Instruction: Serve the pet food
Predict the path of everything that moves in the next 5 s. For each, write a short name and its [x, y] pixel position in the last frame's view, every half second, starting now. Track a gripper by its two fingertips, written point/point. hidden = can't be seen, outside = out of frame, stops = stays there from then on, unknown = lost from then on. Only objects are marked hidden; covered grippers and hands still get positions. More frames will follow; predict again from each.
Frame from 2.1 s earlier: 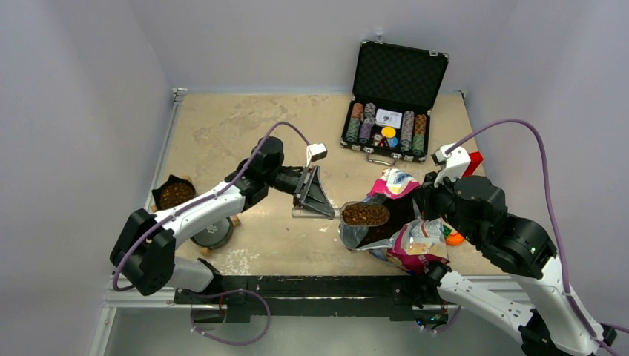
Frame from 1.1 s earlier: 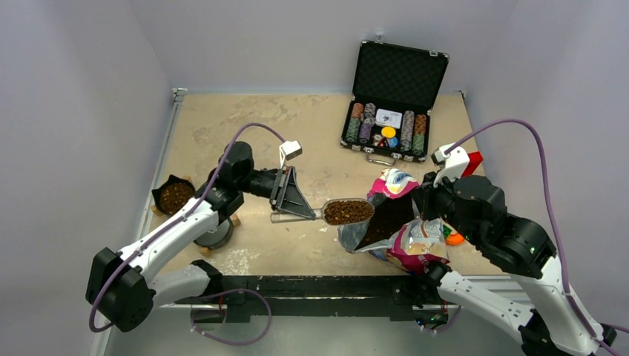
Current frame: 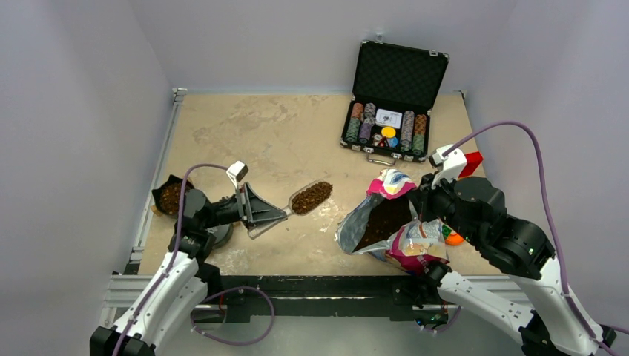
clear plastic scoop: [298, 205] [289, 191] [280, 185] [268, 181] [256, 178] [251, 179] [241, 176] [223, 172] [206, 167] [193, 181] [188, 191]
robot's left gripper: [286, 216]/[285, 213] [280, 200]/[278, 197] [272, 199]/[270, 197] [265, 194]/[263, 192] [255, 192]/[254, 189] [251, 191]/[250, 188] [246, 189]/[246, 186] [232, 183]/[231, 180] [214, 178]/[212, 175] [201, 187]/[199, 183] [197, 195]/[194, 191]

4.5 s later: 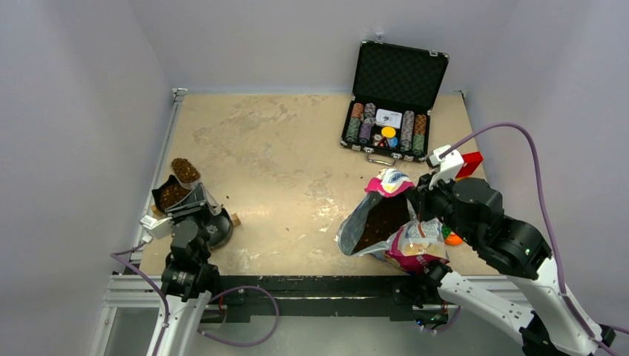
clear plastic scoop: [193, 182] [188, 192] [183, 200] [181, 206] [181, 210] [182, 213] [186, 214] [189, 211] [190, 208] stops
robot's left gripper: [200, 188]/[199, 184] [196, 196]/[194, 192] [195, 207]/[192, 203] [193, 212]/[189, 208] [191, 221]/[188, 216] [195, 220]/[192, 215] [196, 222]/[193, 216] [197, 221]/[194, 215] [198, 217]/[196, 211] [196, 215]/[194, 209] [195, 210]/[192, 204]

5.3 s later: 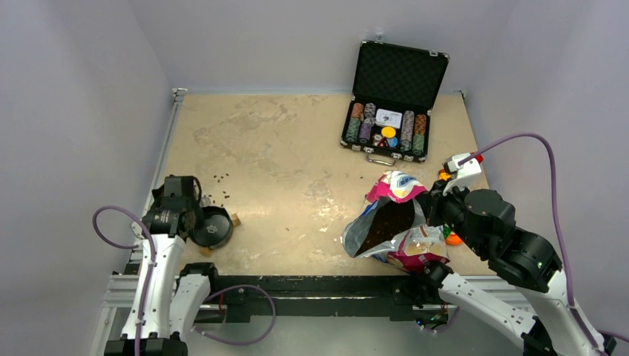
clear plastic scoop: [190, 201] [187, 196] [183, 189] [180, 185] [179, 183] [176, 174] [189, 144] [256, 132] [288, 158] [295, 168] [295, 168]
robot's left gripper: [194, 207]/[191, 201] [191, 202]/[187, 196] [190, 196]/[186, 191] [186, 194]/[182, 188] [183, 190]/[178, 184] [183, 188]/[179, 182] [185, 147]/[180, 141] [279, 125]/[283, 121] [291, 169]/[295, 166] [273, 159]/[288, 152] [342, 203]/[359, 217]

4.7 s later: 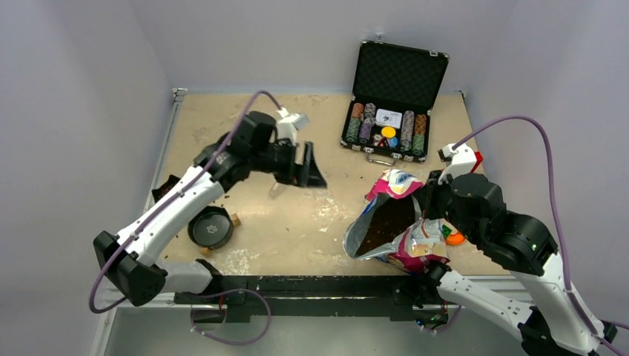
colorful pet food bag: [397, 224] [396, 222] [377, 219] [340, 213] [331, 210] [333, 210] [333, 211] [336, 218] [338, 220] [336, 219] [333, 217]
robot's left gripper: [307, 180]/[325, 184] [366, 204]/[381, 217] [343, 186]/[343, 186] [291, 179]/[291, 179] [290, 174]/[290, 174] [267, 164]/[291, 145] [291, 184]/[305, 154] [298, 174]/[298, 174] stops
robot's right gripper: [414, 191]/[415, 191] [413, 191]/[413, 191] [383, 193]/[383, 193] [337, 211]/[355, 189] [346, 235]/[357, 213] [366, 217]/[366, 217] [365, 219]/[365, 219] [377, 222]/[377, 222] [312, 195]/[327, 173] [317, 185]/[317, 185] [326, 187]/[326, 187]

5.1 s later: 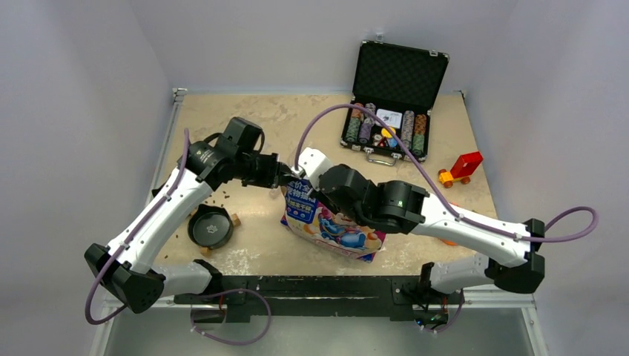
colorful pet food bag: [332, 216] [324, 210] [326, 210] [327, 210] [327, 210] [327, 210] [327, 210] [327, 210] [324, 210] stops
robot's left gripper: [295, 176]/[295, 176] [288, 171]/[288, 171] [276, 173]/[279, 147] [296, 182]/[300, 164] [296, 176]/[296, 176] [295, 173]/[295, 171] [294, 173]/[294, 173] [292, 175]/[292, 175] [289, 174]/[289, 174] stops
robot's right gripper: [326, 186]/[326, 186] [342, 187]/[342, 186] [352, 191]/[352, 191] [339, 192]/[343, 186] [305, 182]/[307, 177] [306, 180]/[306, 180] [316, 182]/[321, 171] [317, 184]/[317, 183] [324, 182]/[325, 181] [337, 181]/[337, 181] [353, 179]/[354, 178]

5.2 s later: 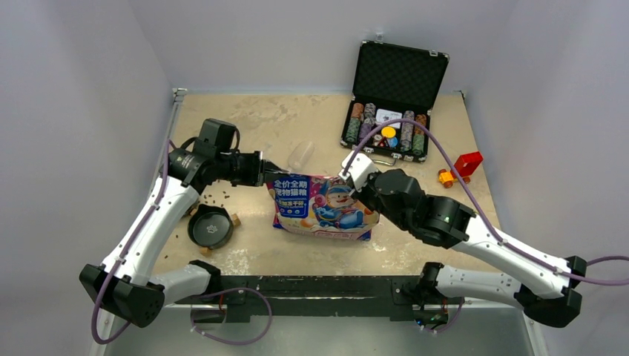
robot's left gripper: [285, 172]/[285, 172] [284, 173]/[284, 173] [280, 174]/[280, 174] [276, 177]/[276, 177] stops
robot's right gripper: [359, 180]/[360, 178] [374, 180]/[376, 178] [381, 188]/[395, 177] [311, 185]/[319, 163] [280, 176]/[281, 172] [281, 176]/[283, 169] [285, 173]/[285, 173] [295, 175]/[295, 174] [297, 175]/[297, 174] [308, 175]/[308, 174] [319, 172]/[320, 171]

